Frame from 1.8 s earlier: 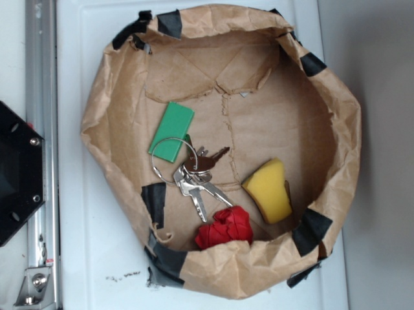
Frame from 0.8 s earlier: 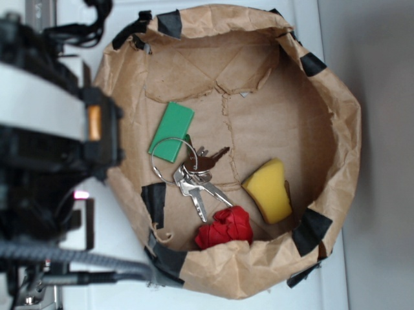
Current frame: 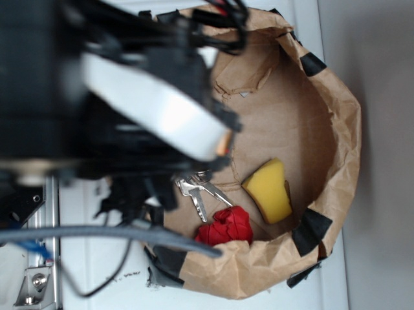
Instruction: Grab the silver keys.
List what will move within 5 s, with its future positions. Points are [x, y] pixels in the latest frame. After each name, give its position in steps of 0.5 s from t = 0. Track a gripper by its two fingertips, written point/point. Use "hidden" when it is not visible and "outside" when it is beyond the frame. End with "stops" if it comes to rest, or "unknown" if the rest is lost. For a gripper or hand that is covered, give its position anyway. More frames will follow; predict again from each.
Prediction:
robot's right gripper: [199, 74]/[174, 160] [242, 85]/[199, 138] [238, 98]/[194, 146] [238, 98]/[194, 146] [236, 112]/[194, 154] [230, 128]/[188, 161] [229, 128]/[188, 161] [228, 130]/[187, 161] [213, 142]/[179, 164] [201, 151]/[186, 160] [200, 152]/[189, 159]

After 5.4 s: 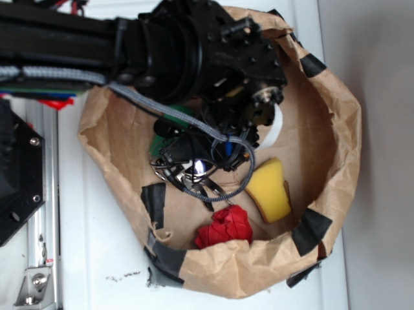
silver keys on a wire ring: [193, 171] [204, 161] [214, 152] [224, 142] [226, 140] [226, 140] [226, 140] [226, 140] [226, 140] [225, 146] [223, 149]
robot's right gripper: [202, 151]/[191, 159] [222, 127]/[211, 139] [227, 117]/[217, 130] [234, 117]/[223, 132] [228, 137]/[201, 174] [239, 137]/[211, 188] [244, 130]/[221, 182] [242, 117]/[216, 166] [241, 118]/[216, 166] [240, 131]/[217, 176] [233, 144]/[220, 168]

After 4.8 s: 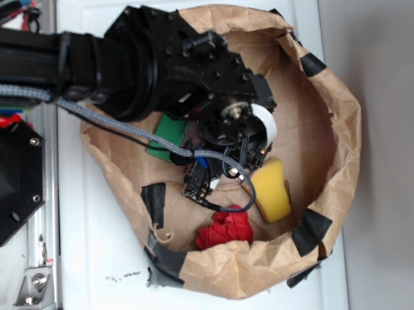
silver keys on a wire ring: [224, 150] [222, 144] [221, 138] [221, 137] [221, 137] [221, 137] [221, 137] [220, 138] [216, 144] [213, 149] [213, 149]
robot's right gripper: [235, 140]/[218, 171] [232, 147]/[223, 163] [234, 145]/[228, 158] [234, 146]/[228, 159] [241, 150]/[234, 165] [239, 138]/[231, 155] [238, 102]/[218, 141] [232, 92]/[205, 139] [226, 107]/[195, 151] [236, 113]/[200, 154] [248, 109]/[212, 151]

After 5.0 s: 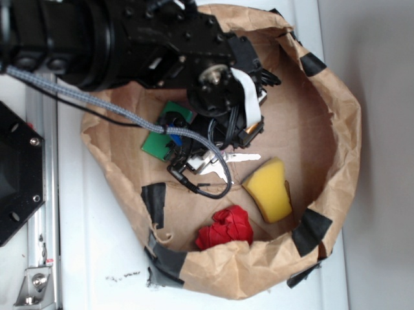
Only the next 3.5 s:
silver keys on a wire ring: [213, 149] [213, 149] [212, 150] [204, 154] [197, 157] [208, 148] [227, 132] [239, 112]
robot's right gripper: [248, 109]/[212, 151] [250, 111]/[211, 152] [243, 118]/[198, 152] [232, 124]/[207, 144] [227, 128]/[215, 138] [228, 128]/[216, 138] [237, 122]/[228, 135] [247, 104]/[238, 118]

